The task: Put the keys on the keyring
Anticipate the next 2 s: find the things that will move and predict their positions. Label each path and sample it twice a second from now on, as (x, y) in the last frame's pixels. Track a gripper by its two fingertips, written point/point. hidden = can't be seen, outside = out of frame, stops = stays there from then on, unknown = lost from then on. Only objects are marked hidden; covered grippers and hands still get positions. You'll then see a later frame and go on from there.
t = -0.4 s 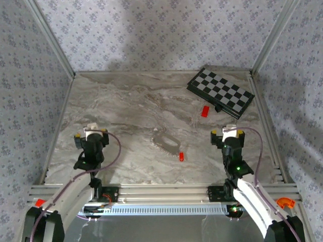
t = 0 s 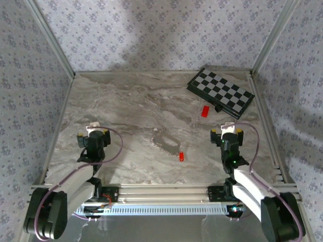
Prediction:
robot's left gripper: (83, 135)/(102, 131) (83, 126)/(101, 122) (87, 118)/(106, 116) stops
robot's right gripper: (216, 130)/(235, 130) (213, 121)/(231, 121) (216, 117)/(234, 117) (219, 115)/(237, 117) (220, 115)/(237, 117)

